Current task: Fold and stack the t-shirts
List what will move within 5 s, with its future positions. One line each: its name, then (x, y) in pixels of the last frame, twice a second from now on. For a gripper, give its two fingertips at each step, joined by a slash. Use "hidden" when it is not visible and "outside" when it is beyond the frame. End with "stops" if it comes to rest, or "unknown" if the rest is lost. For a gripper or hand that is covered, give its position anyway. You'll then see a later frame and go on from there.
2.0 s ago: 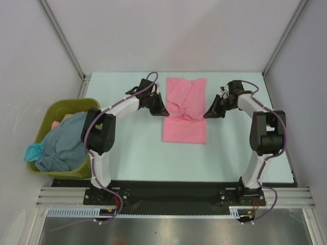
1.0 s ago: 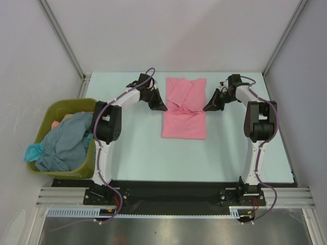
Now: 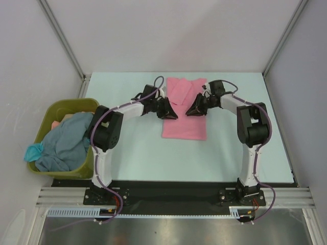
robot's left gripper: (176, 118)/(177, 117) (169, 130)/(170, 130) (167, 130)/(169, 129) (166, 138)/(167, 137) (166, 138)/(166, 138) (165, 138)/(165, 138) (163, 140)/(164, 140) (157, 140)/(163, 137) (160, 139)/(165, 136) stops
robot's right gripper: (187, 114)/(188, 114) (197, 107)/(198, 109) (178, 128)/(178, 128) (172, 138)/(172, 138) (170, 141)/(170, 141) (189, 144)/(189, 144) (211, 140)/(212, 140) (203, 141)/(209, 146) (202, 139)/(206, 143) stops

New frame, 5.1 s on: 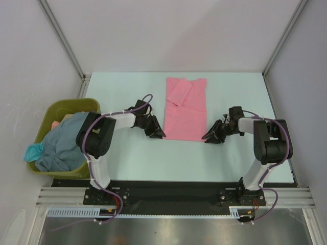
pink t-shirt: (185, 110) (185, 110) (184, 129) (182, 139) (181, 141) (181, 132) (181, 125) (181, 121) (181, 117) (182, 114) (181, 112)
robot's left gripper: (163, 138)/(165, 136) (164, 137)/(164, 137) (160, 155)/(160, 155) (157, 179)/(157, 179) (156, 166)/(156, 166) (158, 135)/(158, 135) (160, 115)/(160, 115) (159, 105)/(159, 105) (160, 102)/(160, 102) (159, 97)/(159, 97) (152, 103)/(159, 99)
robot's right gripper: (203, 138)/(205, 141) (204, 140)/(204, 140) (203, 162)/(203, 162) (206, 180)/(206, 180) (205, 166)/(205, 166) (201, 133)/(201, 133) (202, 116)/(202, 116) (200, 107)/(200, 107) (201, 100)/(201, 100) (198, 95)/(198, 95) (198, 90)/(201, 95)

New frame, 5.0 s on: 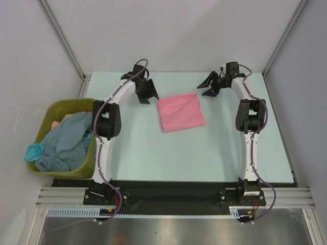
robot's left gripper: (150, 103)/(158, 99) (172, 104)/(173, 104) (168, 130)/(168, 130) (165, 136)/(165, 136) (163, 135)/(164, 135) (170, 120)/(171, 120) (167, 121)/(171, 119) (155, 93)/(162, 91) (157, 102)/(162, 101) (159, 101)/(160, 101) (159, 102)/(159, 102)
robot's right gripper: (198, 89)/(203, 94) (195, 99)/(195, 100) (177, 117)/(177, 117) (179, 130)/(179, 130) (201, 124)/(201, 124) (187, 107)/(188, 109) (183, 91)/(185, 94) (200, 102)/(205, 107) (198, 115)/(201, 117) (200, 119)/(200, 119) (202, 119)/(205, 122)

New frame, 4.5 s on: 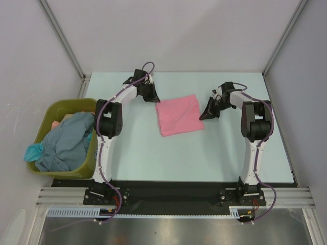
pink t-shirt: (180, 115) (180, 115) (180, 115) (180, 116) (180, 117) (180, 117) (196, 111) (221, 99) (235, 92) (241, 88) (243, 87)
robot's left gripper: (159, 101)/(159, 101) (159, 102)/(159, 102) (159, 102)/(159, 102) (156, 103)/(161, 102) (148, 96)/(157, 94) (147, 117)/(157, 116) (144, 122)/(153, 121) (142, 133)/(151, 132) stops
robot's right gripper: (200, 119)/(200, 119) (201, 119)/(205, 122) (201, 122)/(201, 122) (203, 122)/(206, 125) (197, 102)/(207, 107) (190, 104)/(195, 106) (204, 101)/(204, 101) (238, 88)/(238, 88) (253, 81)/(253, 81) (255, 78)/(255, 78) (253, 77)/(267, 74)

